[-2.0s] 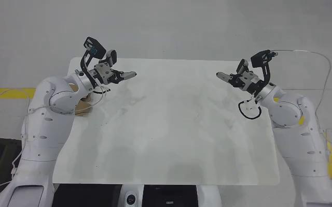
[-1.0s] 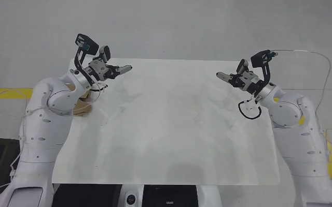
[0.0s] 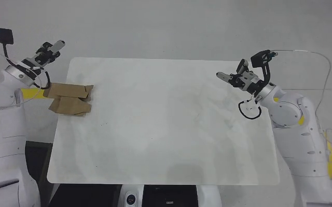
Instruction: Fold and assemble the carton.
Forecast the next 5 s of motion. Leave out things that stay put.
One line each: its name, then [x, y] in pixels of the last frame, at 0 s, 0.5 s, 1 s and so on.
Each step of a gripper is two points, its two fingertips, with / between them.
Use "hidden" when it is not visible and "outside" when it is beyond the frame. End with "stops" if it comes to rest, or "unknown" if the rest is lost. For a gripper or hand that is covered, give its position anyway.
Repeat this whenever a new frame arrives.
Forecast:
brown cardboard carton: [70, 98] [70, 98] [70, 98] [70, 98] [69, 96] [69, 91] [71, 80] [95, 58] [130, 62] [145, 82] [151, 96]
robot's left gripper: [54, 48]/[62, 42] [32, 65]/[39, 52] [26, 78]/[34, 62] [34, 93]/[45, 76] [45, 99]/[55, 82] [51, 85]/[52, 83] [50, 63]/[50, 63] [76, 36]/[76, 36] [119, 37]/[119, 37] [140, 58]/[140, 58] [149, 70]/[149, 70]
robot's right gripper: [216, 75]/[236, 63] [216, 75]/[236, 63] [216, 75]/[236, 63] [216, 75]/[236, 63] [216, 75]/[236, 63] [216, 75]/[236, 63] [216, 75]/[236, 63] [216, 75]/[236, 63] [216, 75]/[236, 63] [216, 75]/[236, 63] [205, 82]/[216, 73]

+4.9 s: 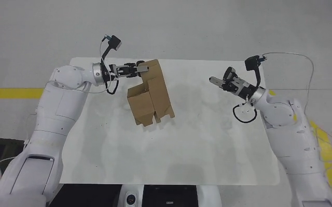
brown cardboard carton: [151, 95] [153, 102] [152, 103] [152, 104] [152, 104] [158, 92] [166, 73] [167, 68] [165, 68] [163, 74] [163, 88]
robot's left gripper: [148, 68]/[148, 68] [153, 75]/[153, 75] [152, 76]/[152, 76] [153, 77]/[153, 77] [153, 77]/[153, 77] [142, 71]/[141, 66] [145, 78]/[146, 76] [151, 83]/[151, 82] [153, 81]/[153, 81] [146, 82]/[146, 82] [150, 99]/[150, 99]
robot's right gripper: [209, 80]/[223, 71] [186, 89]/[189, 80] [170, 98]/[169, 88] [160, 107]/[158, 96] [155, 100]/[155, 100] [163, 88]/[163, 87] [173, 67]/[173, 67] [173, 63]/[173, 63] [172, 64]/[172, 64] [188, 71]/[186, 67] [192, 83]/[191, 75]

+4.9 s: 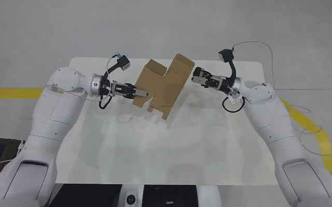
brown cardboard carton: [163, 86] [166, 94] [168, 101] [171, 93] [170, 80] [167, 75] [167, 73] [167, 72] [164, 72] [163, 72] [160, 75]
robot's left gripper: [148, 94]/[148, 94] [152, 106]/[152, 106] [152, 107]/[152, 107] [150, 102]/[151, 103] [138, 80]/[137, 66] [142, 79]/[138, 62] [141, 76]/[136, 60] [140, 72]/[130, 56] [140, 71]/[135, 56] [141, 69]/[139, 59] [142, 70]/[142, 66]
robot's right gripper: [193, 80]/[192, 73] [194, 88]/[190, 79] [185, 90]/[183, 87] [186, 85]/[186, 85] [187, 71]/[187, 71] [187, 66]/[187, 66] [187, 66]/[187, 66] [183, 68]/[183, 68] [180, 68]/[180, 68] stops

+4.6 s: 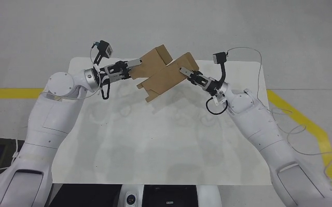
brown cardboard carton: [163, 72] [160, 75] [156, 78] [154, 83] [155, 95] [156, 97] [157, 99] [157, 100] stops
robot's left gripper: [141, 69]/[140, 60] [142, 70]/[143, 67] [143, 68]/[143, 68] [143, 78]/[143, 78] [145, 90]/[145, 90] [148, 95]/[148, 95] [148, 96]/[148, 97] [149, 97]/[149, 97] [150, 99]/[150, 99] stops
robot's right gripper: [180, 69]/[180, 69] [180, 69]/[180, 69] [183, 71]/[184, 70] [191, 88]/[185, 78] [183, 94]/[173, 87] [174, 97]/[167, 91] [175, 94]/[169, 89] [171, 97]/[167, 93] [168, 97]/[165, 94] [171, 98]/[165, 93] [173, 100]/[165, 95]

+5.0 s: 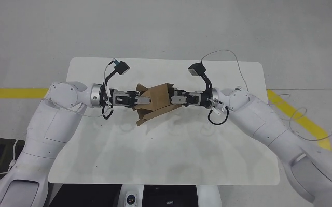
brown cardboard carton: [157, 102] [158, 104] [160, 105] [161, 106] [164, 106] [166, 104] [166, 101] [166, 99] [163, 97] [160, 97] [158, 98]
robot's left gripper: [151, 100]/[151, 100] [151, 102]/[151, 102] [150, 102]/[150, 102] [150, 103]/[150, 103] [151, 104]/[151, 104] [149, 101]/[149, 104] [145, 99]/[142, 104] [145, 97]/[140, 99] [148, 96]/[142, 99] [152, 98]/[148, 100] [149, 97]/[145, 97]
robot's right gripper: [173, 100]/[165, 95] [172, 104]/[162, 100] [167, 103]/[161, 101] [165, 101]/[162, 101] [161, 101]/[160, 100] [162, 98]/[162, 98] [166, 93]/[166, 93] [164, 95]/[164, 95] [160, 92]/[160, 92] [157, 92]/[156, 92] [155, 94]/[155, 94]

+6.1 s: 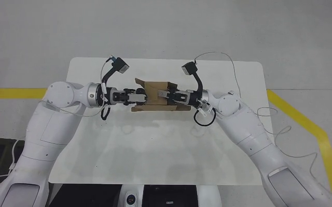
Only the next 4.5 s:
brown cardboard carton: [158, 96] [161, 98] [157, 109] [157, 106] [159, 95] [161, 84] [164, 81] [164, 79] [162, 78] [160, 78]
robot's left gripper: [148, 97]/[144, 98] [142, 92]/[138, 91] [141, 90]/[137, 89] [141, 89]/[138, 88] [143, 92]/[141, 91] [147, 96]/[144, 96] [148, 98]/[145, 98] [149, 101]/[145, 102] [151, 102]/[147, 103] [150, 99]/[146, 100]
robot's right gripper: [154, 92]/[154, 92] [158, 93]/[158, 93] [152, 107]/[152, 107] [156, 99]/[156, 99] [160, 88]/[160, 88] [162, 78]/[162, 78] [161, 76]/[161, 76] [163, 72]/[163, 72] [159, 75]/[159, 75] [155, 80]/[155, 80]

